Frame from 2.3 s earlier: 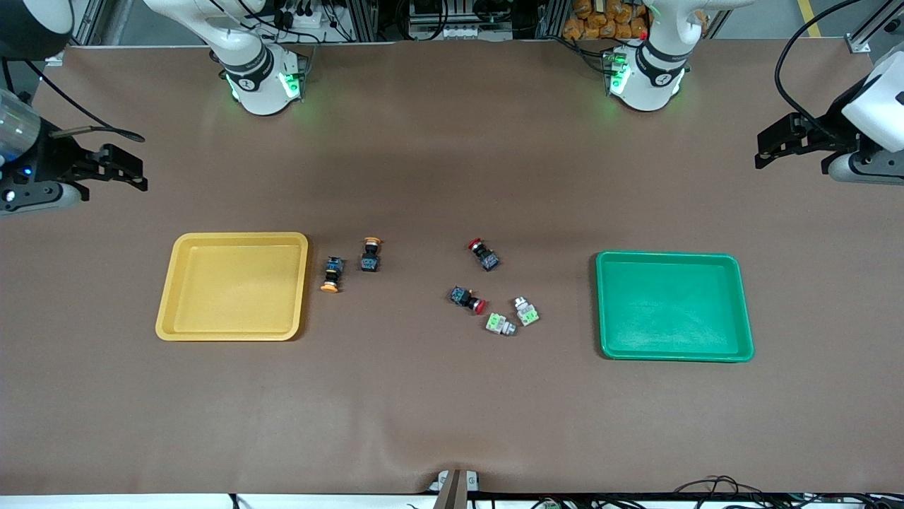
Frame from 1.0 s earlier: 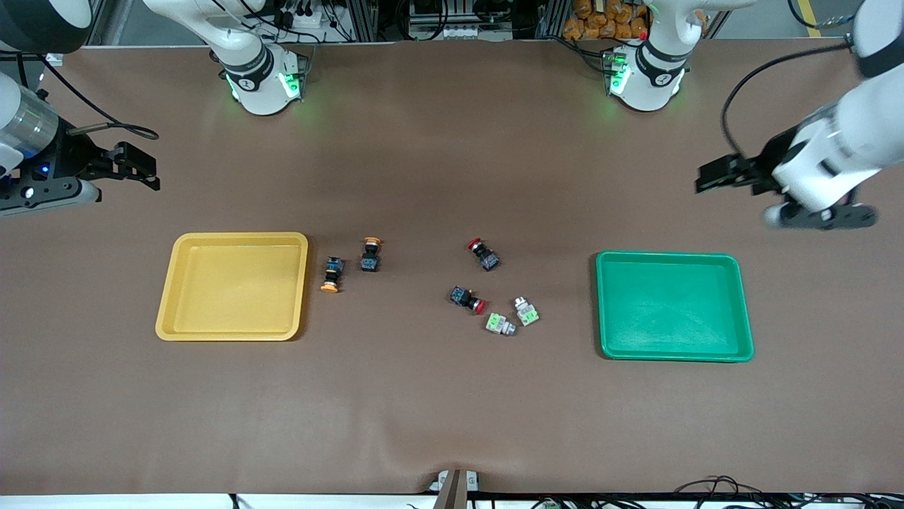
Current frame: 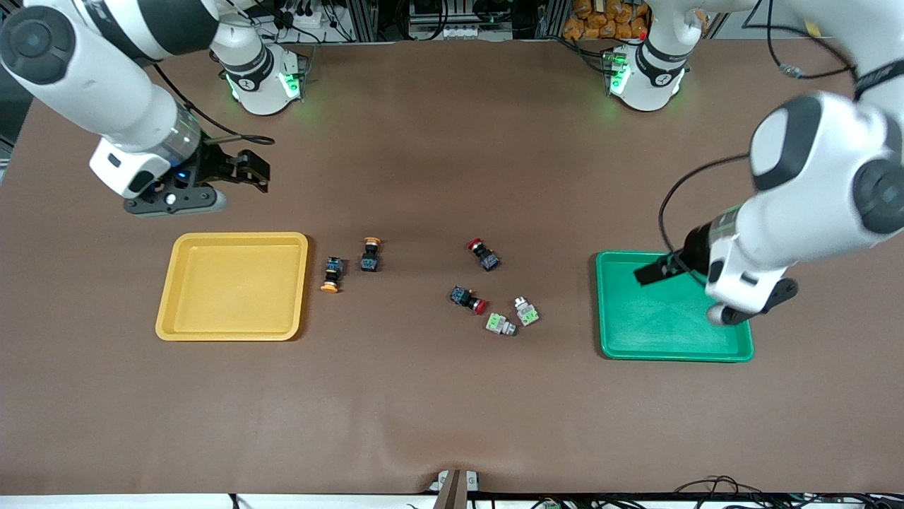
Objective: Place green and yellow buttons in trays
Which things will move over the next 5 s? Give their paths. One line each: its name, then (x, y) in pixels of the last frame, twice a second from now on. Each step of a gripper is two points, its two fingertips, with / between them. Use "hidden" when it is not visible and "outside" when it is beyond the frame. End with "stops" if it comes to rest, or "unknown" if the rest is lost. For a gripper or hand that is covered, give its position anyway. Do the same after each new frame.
yellow push button: (332, 274) (332, 274) (332, 274) (332, 274) (332, 274) hidden hidden hidden hidden (322, 275) (289, 280)
robot's left gripper: (638, 279)/(680, 260) (589, 297)/(628, 276) (557, 315)/(595, 300) (531, 326)/(566, 310) (503, 335)/(533, 310) (481, 354)/(497, 322) (492, 353)/(500, 318) (500, 343)/(508, 307) (495, 343)/(503, 307) (492, 334)/(498, 312) (496, 342)/(500, 326)
robot's right gripper: (215, 193)/(265, 188) (230, 205)/(278, 200) (259, 236)/(305, 230) (288, 269)/(330, 264) (299, 272)/(338, 267) (310, 284)/(346, 280) (321, 284)/(351, 280) (334, 283)/(346, 281) (331, 280)/(343, 278) (317, 277)/(330, 275) (279, 287)/(293, 284)

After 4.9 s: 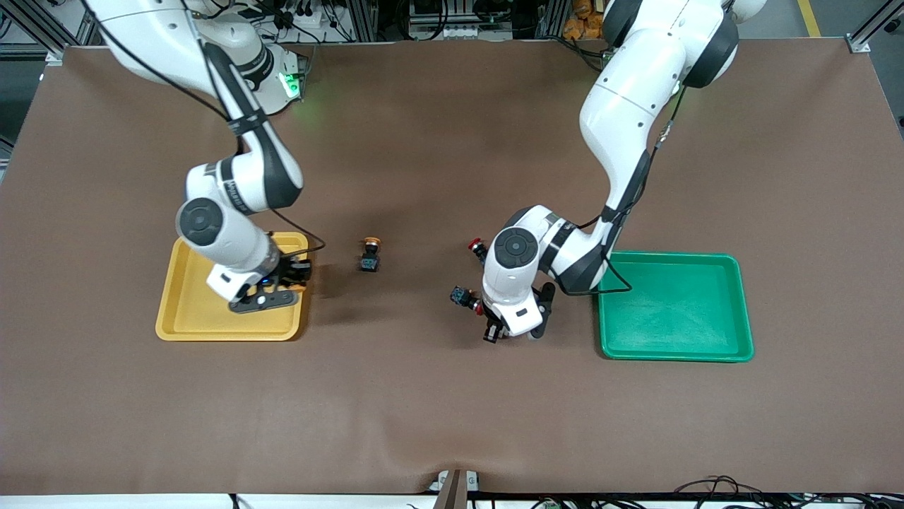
yellow push button: (297, 279) (260, 287) (258, 288) (264, 291) (268, 294) (275, 290) (282, 286) hidden (282, 284) stops
robot's left gripper: (492, 337)/(497, 321) (541, 354)/(547, 336) (633, 341)/(644, 325) (665, 312)/(682, 301) (679, 297)/(699, 294) (690, 305)/(709, 303) (677, 315)/(715, 309) (600, 317)/(639, 305) (547, 318)/(585, 304) (521, 327)/(555, 310) (516, 323)/(545, 306)
robot's right gripper: (289, 284)/(303, 282) (254, 291)/(267, 287) (252, 293)/(265, 290) (256, 300)/(269, 297) (252, 302)/(273, 296) (254, 298)/(282, 290) (287, 284)/(316, 278) (311, 274)/(340, 271) (344, 260)/(373, 258) (360, 259)/(387, 257) (368, 261)/(383, 260)

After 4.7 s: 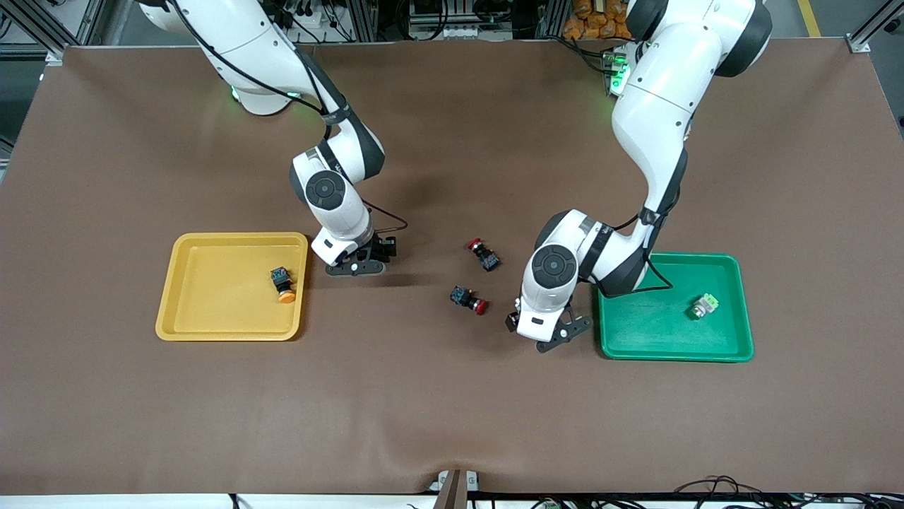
yellow push button: hidden hidden (347, 255) (305, 261) (266, 266) (225, 270) (216, 281) (225, 291) stops
robot's left gripper: (520, 326)/(552, 309) (517, 320)/(535, 309) (544, 335)/(558, 325) (630, 326)/(646, 319) (645, 307)/(663, 305) (640, 313)/(681, 309) (706, 278)/(759, 268) (744, 167)/(809, 164) (773, 132)/(836, 137) (773, 137)/(836, 141) (773, 141)/(835, 145)
robot's right gripper: (362, 260)/(387, 259) (367, 261)/(383, 260) (336, 256)/(353, 255) (297, 263)/(314, 261) (260, 270)/(277, 267) (207, 276)/(223, 271) (208, 284)/(224, 279) (222, 299)/(237, 293) (215, 302)/(241, 291) (176, 294)/(214, 277) (133, 284)/(178, 265)

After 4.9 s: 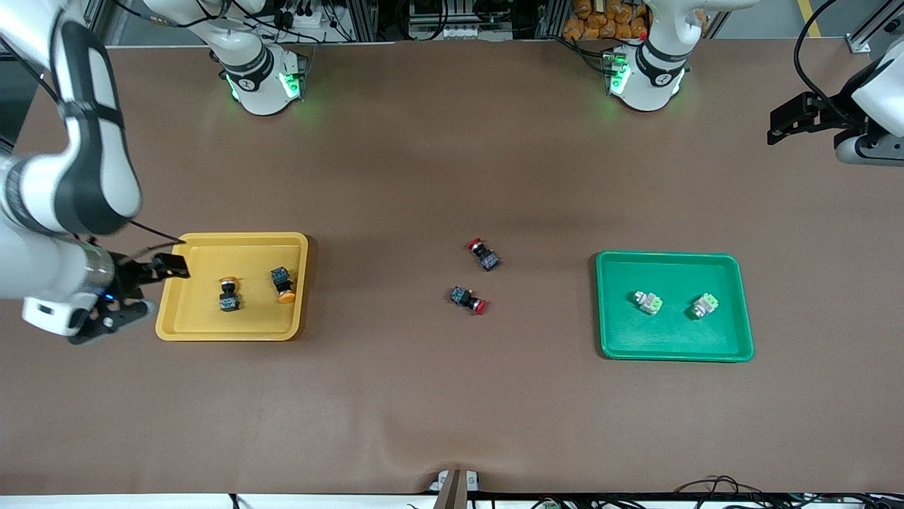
robot's left gripper: (771, 141)/(832, 144) (780, 144)/(845, 148) (774, 144)/(838, 149) (772, 144)/(837, 149) (771, 147)/(835, 152) (768, 156)/(831, 161) (770, 157)/(833, 161) (771, 157)/(834, 160) (765, 159)/(828, 163) (757, 159)/(819, 165) (757, 159)/(820, 165)
robot's right gripper: (144, 292)/(186, 273) (108, 227)/(160, 210) (96, 187)/(152, 172) (111, 196)/(164, 183) (99, 195)/(151, 183) (83, 188)/(136, 177) (97, 183)/(149, 174) (95, 179)/(148, 170) (75, 173)/(132, 164) (66, 166)/(125, 156) (58, 177)/(118, 167)

